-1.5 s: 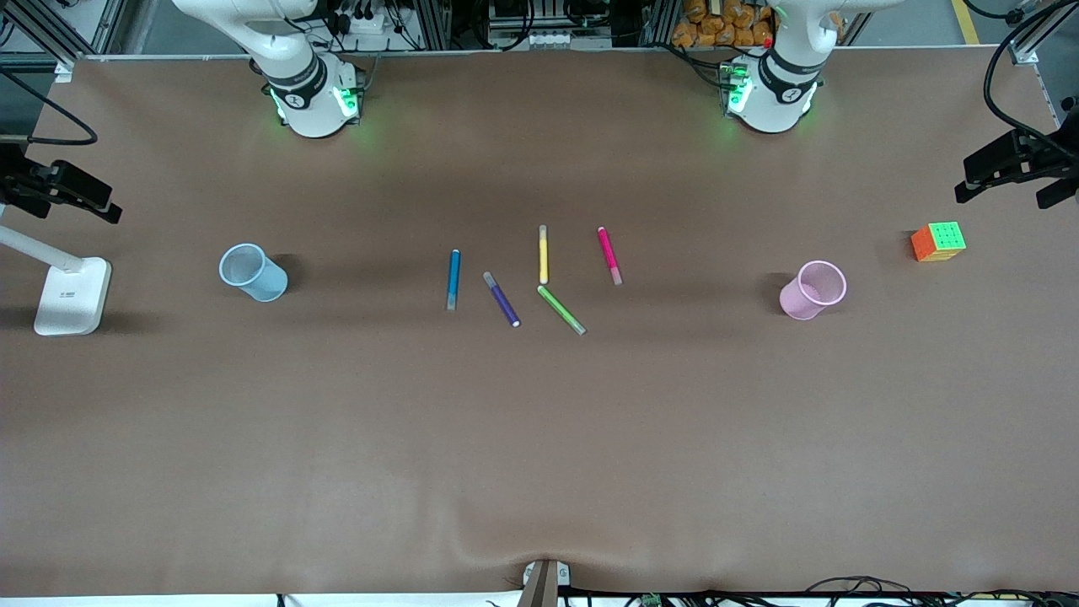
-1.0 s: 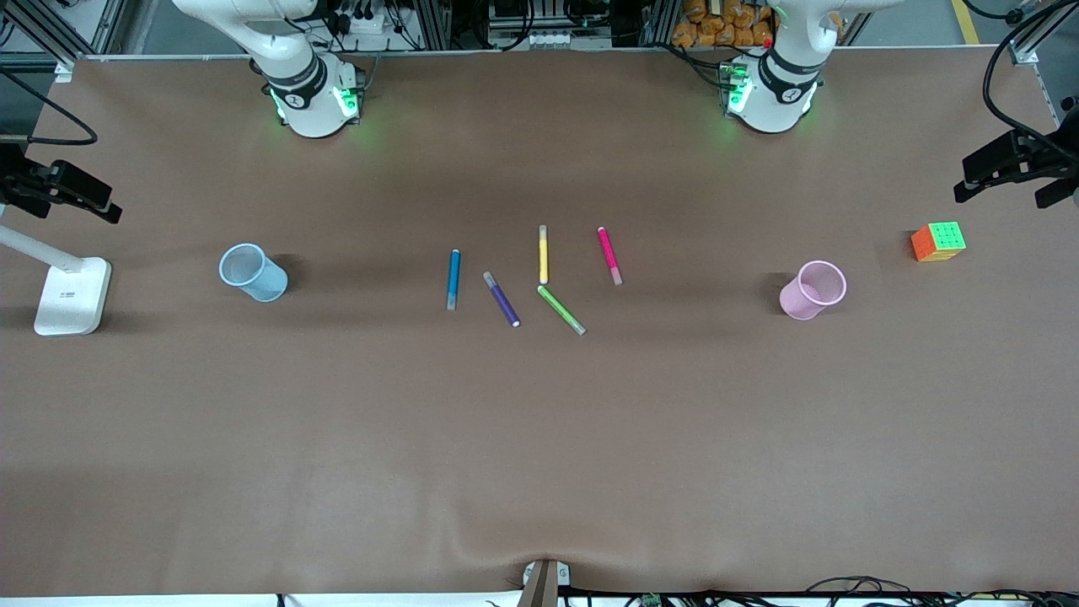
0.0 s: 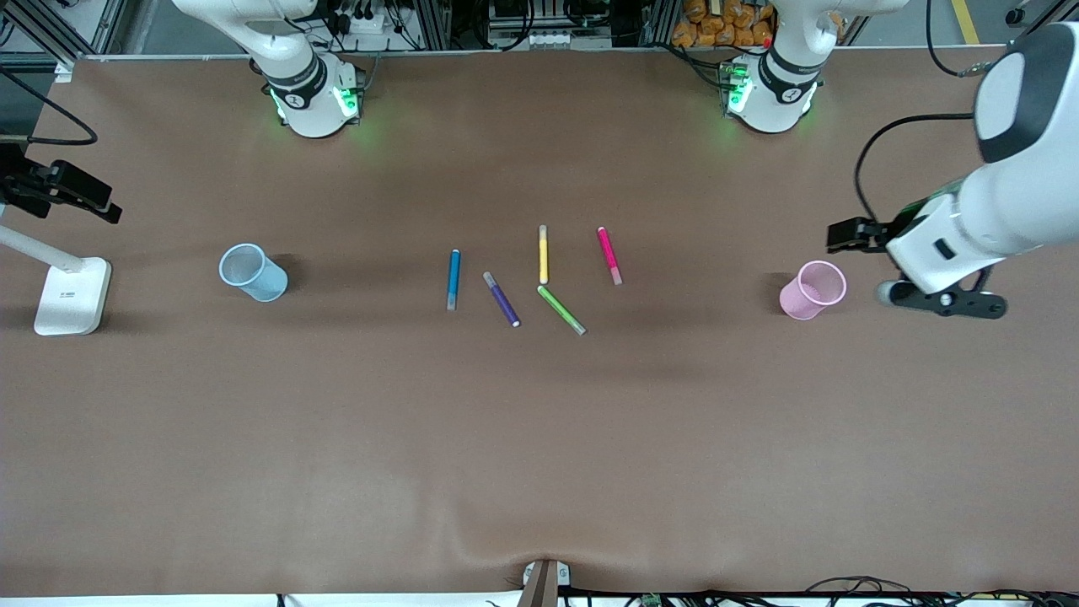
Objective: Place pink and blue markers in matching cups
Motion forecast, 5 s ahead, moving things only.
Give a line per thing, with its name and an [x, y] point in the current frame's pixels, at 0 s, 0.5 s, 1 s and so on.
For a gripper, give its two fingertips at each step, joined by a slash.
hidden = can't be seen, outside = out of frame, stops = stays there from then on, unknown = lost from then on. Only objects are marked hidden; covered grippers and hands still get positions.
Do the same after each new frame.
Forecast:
pink marker: [609, 255] [609, 255] [609, 255] [609, 255] [609, 255] [609, 255] [609, 255] [609, 255] [610, 257] [612, 259] [658, 267]
robot's left gripper: [832, 249]/[893, 258] [763, 270]/[820, 273] [685, 291]/[738, 288] [636, 308]/[685, 300] [609, 307]/[654, 297] [601, 291]/[644, 282] [604, 287]/[644, 278] [605, 279]/[633, 273] [609, 279]/[624, 275] [614, 280]/[621, 278] [647, 307]/[654, 305]
robot's right gripper: [51, 213]/[117, 217] [51, 213]/[117, 217] [51, 213]/[117, 217] [63, 223]/[128, 227] [147, 247]/[205, 261] [211, 262]/[266, 281] [247, 275]/[301, 286] [251, 272]/[304, 281] [290, 273]/[342, 275] [313, 269]/[363, 269] [331, 282]/[380, 281]

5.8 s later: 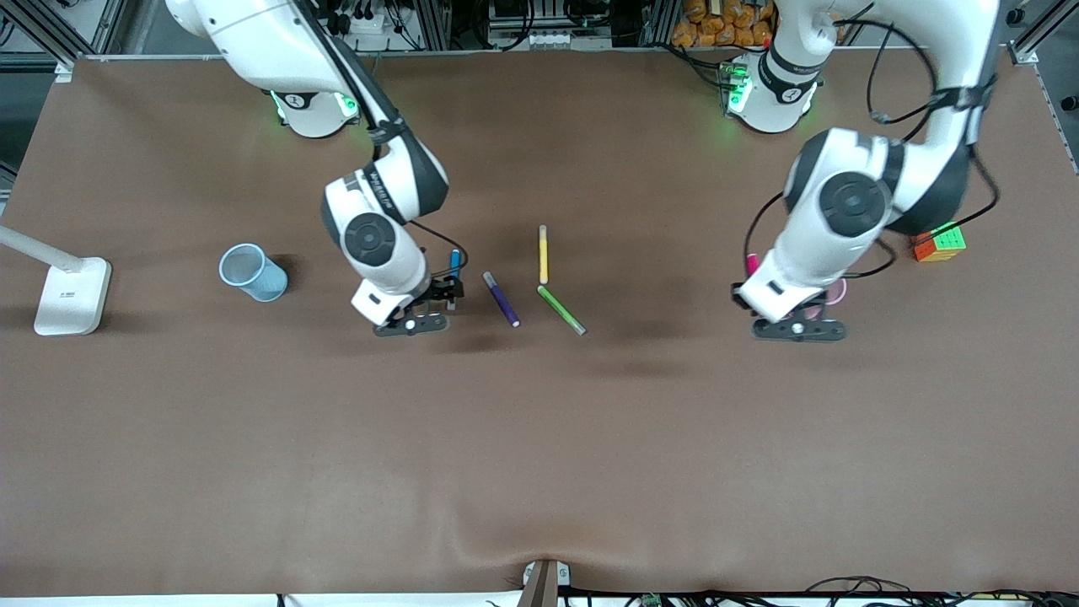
pink marker: [757, 282] [810, 278] [814, 283] [817, 287] stops
blue marker: [454, 278] [454, 278] [454, 278] [454, 278] hidden hidden [365, 287] [303, 269] [262, 254] [241, 248] [229, 241]
robot's left gripper: [757, 312]/[766, 312] [813, 301]/[823, 302] [838, 298]/[848, 300] [824, 305]/[834, 307] [811, 309]/[835, 314] [815, 303]/[869, 312] [826, 278]/[887, 287] [852, 232]/[920, 242] [882, 218]/[953, 227] [911, 210]/[980, 215] [908, 210]/[978, 215]
robot's right gripper: [405, 304]/[449, 299] [425, 301]/[467, 294] [428, 298]/[470, 291] [430, 296]/[467, 290] [446, 292]/[453, 290] [424, 306]/[432, 304] [376, 303]/[385, 300] [318, 275]/[325, 269] [271, 262]/[276, 254] [255, 250]/[255, 241] [244, 238]/[241, 229]

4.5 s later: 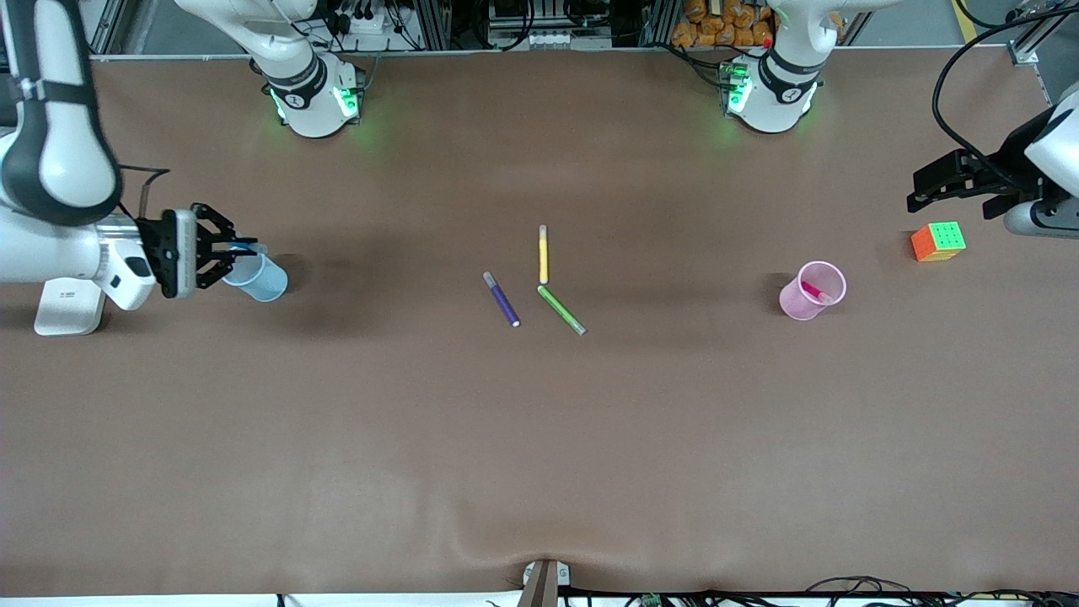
blue marker: [241, 248] [229, 241] [238, 253] [249, 271] stops
robot's right gripper: [255, 250]/[255, 241] [244, 238]/[242, 229] [247, 245]/[244, 236] [244, 257]/[240, 245] [225, 287]/[213, 239] [215, 296]/[206, 244] [182, 303]/[192, 248] [143, 279]/[184, 232] [105, 242]/[165, 226] [69, 204]/[133, 206] [73, 193]/[136, 198]

